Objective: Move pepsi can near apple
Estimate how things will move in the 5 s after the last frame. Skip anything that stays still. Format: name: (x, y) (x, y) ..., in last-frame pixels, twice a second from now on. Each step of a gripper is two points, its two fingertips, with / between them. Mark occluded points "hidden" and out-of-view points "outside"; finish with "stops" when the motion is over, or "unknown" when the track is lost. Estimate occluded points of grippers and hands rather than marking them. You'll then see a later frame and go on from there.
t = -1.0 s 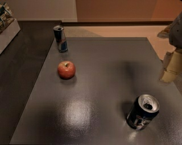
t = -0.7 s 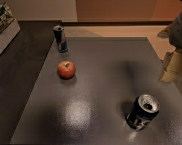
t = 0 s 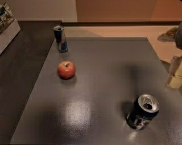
dark blue pepsi can: (143, 112) (143, 112) (143, 112) (143, 112) (143, 112) (143, 112) (143, 112) (142, 112) (141, 110) (133, 100) (124, 91)
robot gripper: (158, 39)/(168, 89) (157, 48)/(174, 103) (156, 59)/(178, 119) (153, 68)/(175, 130) (150, 72)/(172, 136) (146, 75)/(168, 139) (138, 79)/(162, 144) (135, 86)/(150, 135) (133, 95)/(139, 121) (126, 86)/(130, 110) (120, 77)/(120, 99)

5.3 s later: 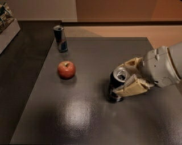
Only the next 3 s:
dark blue pepsi can: (118, 84) (105, 79) (92, 73) (88, 70) (86, 70) stops
robot gripper: (115, 71)/(113, 91) (103, 65)/(99, 85) (90, 60)/(86, 78) (86, 57)/(82, 74) (84, 57)/(80, 73) (84, 55)/(80, 77) (88, 46)/(82, 87)

